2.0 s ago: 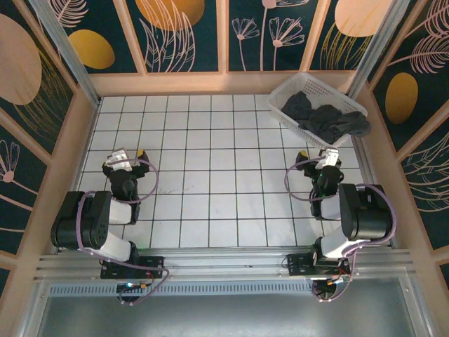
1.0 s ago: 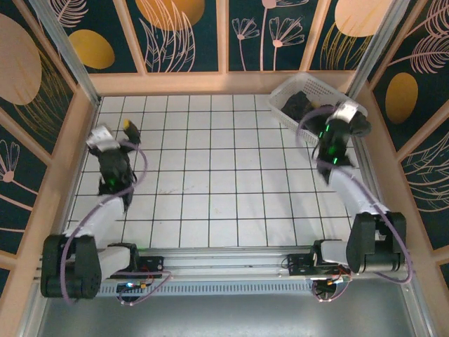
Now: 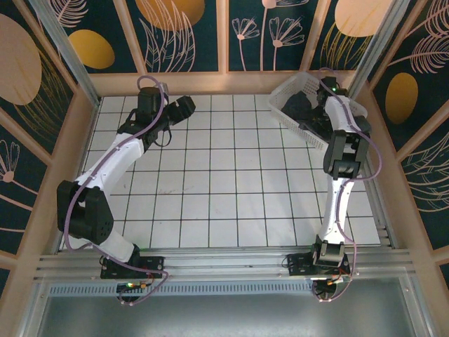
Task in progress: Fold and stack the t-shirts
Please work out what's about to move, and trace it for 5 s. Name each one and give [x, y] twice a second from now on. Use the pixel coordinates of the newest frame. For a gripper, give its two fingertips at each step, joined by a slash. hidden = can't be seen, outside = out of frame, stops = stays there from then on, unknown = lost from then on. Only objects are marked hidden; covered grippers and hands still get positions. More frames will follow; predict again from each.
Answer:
dark gray t-shirt: [324, 119] [323, 117] [302, 56] [214, 130] [179, 160] [178, 159] [178, 159] [178, 157] [173, 140] [170, 139] [175, 134]
robot's left gripper: [175, 112]/[190, 103] [175, 106]/[188, 99] [159, 104]/[172, 96] [117, 108]/[134, 93] [137, 133]/[154, 120] [181, 147]/[195, 137] [196, 154]/[204, 152] [195, 119]/[195, 119] [155, 80]/[155, 80] [146, 72]/[146, 72] [139, 68]/[139, 68]
robot's right gripper: [318, 120]/[329, 131] [325, 99]/[325, 99] [302, 1]/[303, 2] [170, 69]/[184, 64] [218, 124]/[230, 125] [273, 115]/[279, 121] [246, 119]/[255, 124] [233, 159]/[244, 161] [205, 164]/[218, 164] [199, 156]/[210, 157] [219, 133]/[219, 133]

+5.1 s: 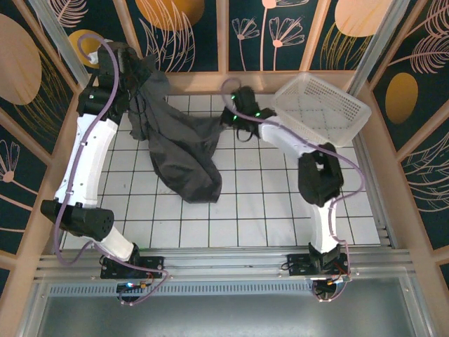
dark gray t-shirt: [175, 133] [184, 91] [181, 79] [180, 113] [179, 148] [177, 154] [181, 154] [195, 152] stops
robot's left gripper: [137, 67]/[137, 67] [115, 40]/[115, 40] [67, 33]/[67, 33] [86, 8]/[86, 8] [132, 82]/[150, 69] [119, 177]/[130, 163] [119, 178]/[127, 163] [119, 182]/[129, 167] [124, 203]/[133, 192] stops
robot's right gripper: [225, 118]/[225, 118] [260, 52]/[260, 52] [300, 38]/[300, 38] [296, 25]/[296, 25] [265, 77]/[276, 83] [246, 117]/[256, 120] [229, 155]/[237, 157] [259, 135]/[266, 139] [254, 128]/[262, 132] [251, 133]/[259, 136] [205, 169]/[214, 166]

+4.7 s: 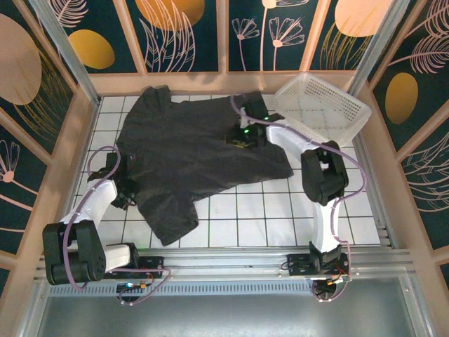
dark gray t-shirt: [195, 152] [195, 152] [195, 152] [195, 151] [197, 151] [198, 150] [199, 149] [199, 149] [198, 148] [195, 148] [192, 131]
robot's left gripper: [126, 202]/[132, 194] [126, 201]/[132, 192] [126, 201]/[132, 192] [126, 200]/[132, 191] [128, 196]/[135, 186] [138, 195]/[142, 188] [147, 197]/[151, 190] [150, 196]/[154, 190] [152, 181]/[152, 181] [141, 175]/[141, 175] [133, 142]/[133, 142]
robot's right gripper: [228, 142]/[236, 144] [207, 173]/[216, 169] [210, 177]/[216, 174] [214, 173]/[214, 173] [216, 166]/[216, 166] [224, 164]/[224, 164] [225, 166]/[225, 166] [226, 166]/[227, 165] [276, 165]/[286, 170] [281, 172]/[293, 177] [275, 135]/[275, 135]

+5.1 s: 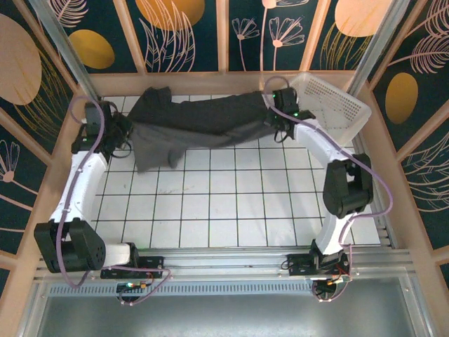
dark gray t-shirt: [191, 126] [191, 103] [190, 120] [175, 131] [171, 133] [171, 133] [171, 133] [172, 133] [176, 133] [182, 136] [198, 144]
robot's left gripper: [129, 126]/[129, 126] [81, 77]/[81, 77] [69, 42]/[69, 42] [122, 97]/[133, 80] [129, 156]/[136, 143] [131, 167]/[139, 155] [131, 172]/[139, 161] [132, 173]/[139, 162] [132, 175]/[140, 165] [130, 181]/[138, 171] [130, 183]/[137, 176]
robot's right gripper: [275, 118]/[275, 118] [302, 63]/[302, 63] [299, 37]/[299, 37] [259, 86]/[270, 92] [252, 135]/[259, 137] [249, 145]/[256, 147] [249, 147]/[255, 148] [253, 144]/[253, 144] [262, 141]/[262, 141] [274, 145]/[274, 145] [288, 163]/[288, 163]

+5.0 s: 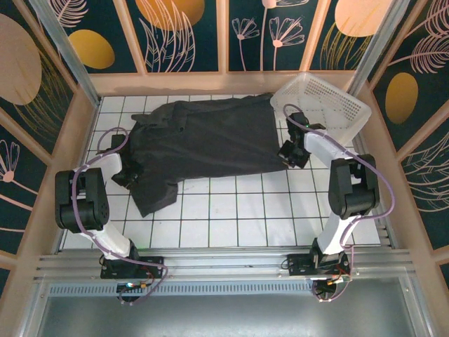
dark gray t-shirt: [199, 145] [200, 147] [200, 147] [201, 147] [206, 150] [209, 151] [205, 136] [199, 128] [193, 125] [180, 85] [179, 104]
robot's left gripper: [130, 183]/[137, 176] [132, 183]/[138, 175] [125, 155]/[132, 143] [124, 157]/[131, 146] [123, 173]/[131, 161] [138, 184]/[145, 175] [143, 158]/[143, 158] [110, 79]/[110, 79] [49, 39]/[49, 39] [82, 42]/[82, 42] [59, 67]/[59, 67]
robot's right gripper: [288, 163]/[288, 163] [294, 164]/[298, 167] [275, 172]/[286, 178] [279, 174]/[284, 177] [290, 173]/[290, 173] [294, 172]/[294, 172] [290, 155]/[290, 155] [296, 75]/[296, 75] [319, 47]/[319, 47] [279, 33]/[280, 33] [292, 64]/[292, 64]

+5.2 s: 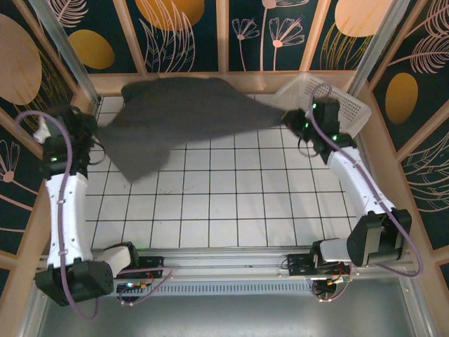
dark gray t-shirt: [181, 119] [189, 145] [189, 145] [189, 145] [189, 145] [188, 145] [187, 145] [190, 147] [193, 149] [195, 147] [195, 143]
robot's left gripper: [85, 127]/[86, 119] [120, 189]/[127, 175] [164, 229]/[176, 224] [171, 228]/[177, 227] [150, 225]/[150, 225] [139, 222]/[139, 222] [136, 221]/[136, 221] [133, 221]/[133, 221] [135, 201]/[135, 201] [133, 174]/[133, 174] [125, 150]/[125, 150]
robot's right gripper: [286, 117]/[288, 119] [278, 155]/[289, 163] [274, 159]/[286, 165] [274, 160]/[286, 166] [287, 162]/[295, 168] [283, 165]/[290, 170] [283, 166]/[284, 166] [286, 184]/[286, 184] [282, 178]/[282, 178] [277, 160]/[277, 160] [277, 147]/[277, 147]

